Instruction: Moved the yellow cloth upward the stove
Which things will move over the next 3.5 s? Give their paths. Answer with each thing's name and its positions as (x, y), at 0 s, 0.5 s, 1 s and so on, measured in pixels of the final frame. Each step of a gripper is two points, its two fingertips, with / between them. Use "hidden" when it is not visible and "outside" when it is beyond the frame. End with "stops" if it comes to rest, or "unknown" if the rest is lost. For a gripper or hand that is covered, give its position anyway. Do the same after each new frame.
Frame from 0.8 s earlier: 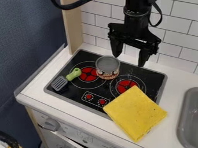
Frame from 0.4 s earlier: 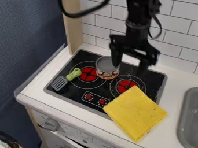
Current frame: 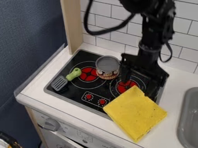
yellow cloth: (135, 113) (135, 113) (135, 113) (134, 107) (138, 95) (142, 87) (140, 86) (136, 86)
tin can with gray lid: (108, 67) (108, 67) (108, 67) (108, 67) (108, 67) (108, 67) (105, 67) (102, 67)
black robot gripper: (124, 82)/(147, 96) (125, 91)/(146, 104) (126, 98)/(146, 110) (131, 93)/(151, 104) (140, 82)/(158, 91) (143, 75)/(161, 84) (140, 73)/(158, 83) (131, 64)/(151, 74)

